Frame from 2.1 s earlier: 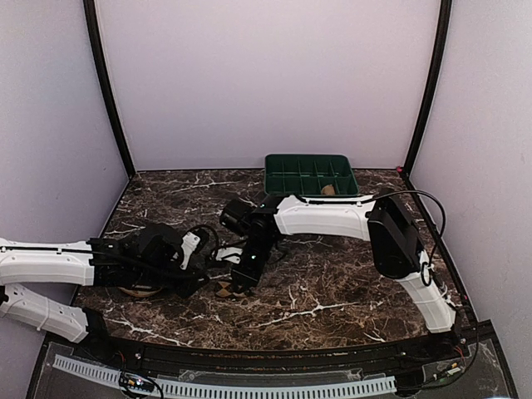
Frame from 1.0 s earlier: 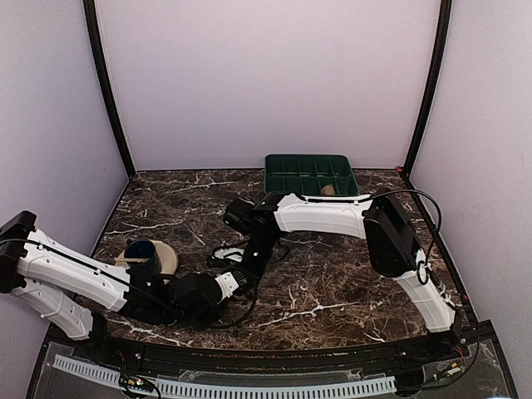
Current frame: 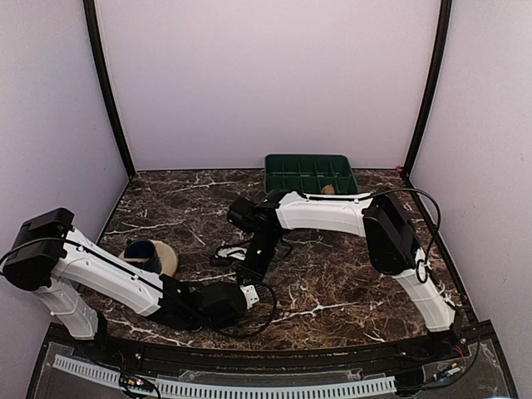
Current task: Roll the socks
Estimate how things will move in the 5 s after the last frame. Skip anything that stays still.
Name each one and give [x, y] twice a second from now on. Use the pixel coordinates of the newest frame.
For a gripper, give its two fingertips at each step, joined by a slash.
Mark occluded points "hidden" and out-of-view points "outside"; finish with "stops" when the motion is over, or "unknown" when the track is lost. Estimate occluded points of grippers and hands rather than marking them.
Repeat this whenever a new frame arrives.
brown argyle sock: hidden hidden hidden hidden hidden hidden [255, 294] [250, 288] [246, 269] [249, 241] [253, 210]
robot's left gripper: [232, 291]/[237, 304] [234, 288]/[240, 302] [241, 294]/[242, 296] [243, 296]/[244, 298] [248, 303]/[249, 305] [248, 302]/[249, 305] [247, 298]/[248, 300] [244, 292]/[246, 294] [242, 267]/[244, 269] [247, 226]/[249, 227] [252, 179]/[254, 179]
robot's right gripper: [241, 294]/[241, 294] [242, 295]/[243, 294] [247, 294]/[247, 293] [248, 295]/[250, 292] [256, 294]/[261, 289] [269, 288]/[273, 283] [283, 234]/[292, 229] [315, 175]/[326, 173] [331, 179]/[342, 177] [335, 185]/[340, 184] [334, 188]/[334, 188]

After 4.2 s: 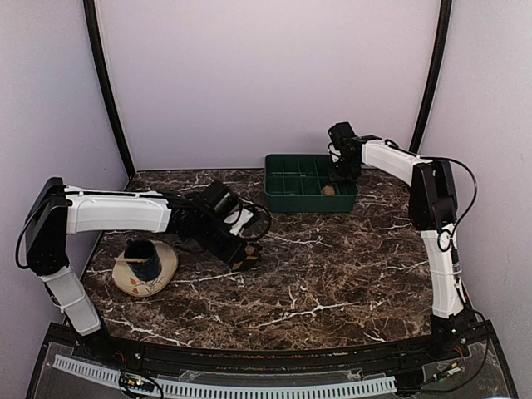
brown argyle sock: [246, 257] [251, 227] [256, 197] [256, 181] [249, 188] [244, 194] [242, 198] [243, 206] [242, 209] [242, 213] hidden
green divided tray: [310, 183] [306, 188] [302, 193] [293, 199] [275, 207] [267, 211] stops
tan rolled sock: [328, 191] [325, 197] [321, 202] [311, 210] [291, 222] [281, 228] stops
robot's left gripper: [242, 256]/[244, 257] [249, 207]/[251, 208] [253, 178]/[255, 178] [254, 190]/[256, 190] [246, 197]/[247, 197] [241, 194]/[243, 194] [239, 198]/[241, 198] [243, 205]/[245, 205] [240, 204]/[242, 204] [239, 208]/[242, 209] [243, 217]/[245, 217]
robot's right gripper: [333, 179]/[343, 177] [336, 188]/[337, 187] [333, 191]/[333, 191] [322, 208]/[323, 208] [299, 219]/[299, 219] [287, 223]/[292, 226] [289, 217]/[297, 223] [278, 201]/[305, 219] [279, 185]/[308, 203] [284, 173]/[314, 191] [292, 169]/[322, 187]

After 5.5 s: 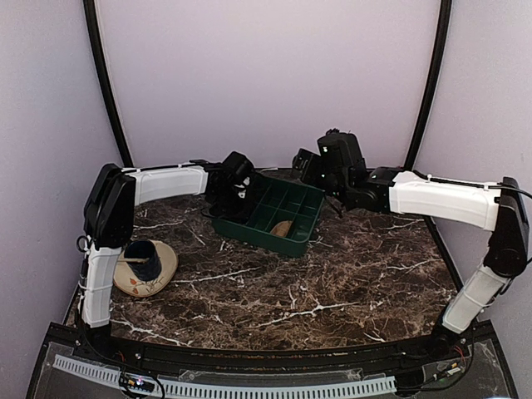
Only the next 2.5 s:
robot's left gripper: [244, 220]/[246, 220] [245, 222]/[249, 222] [240, 217]/[252, 218] [238, 197]/[250, 199] [180, 158]/[213, 166] [146, 165]/[179, 169]
robot's right gripper: [295, 159]/[327, 172] [289, 155]/[323, 163] [289, 158]/[323, 164] [288, 160]/[322, 165] [335, 157]/[368, 162] [367, 172]/[401, 179]

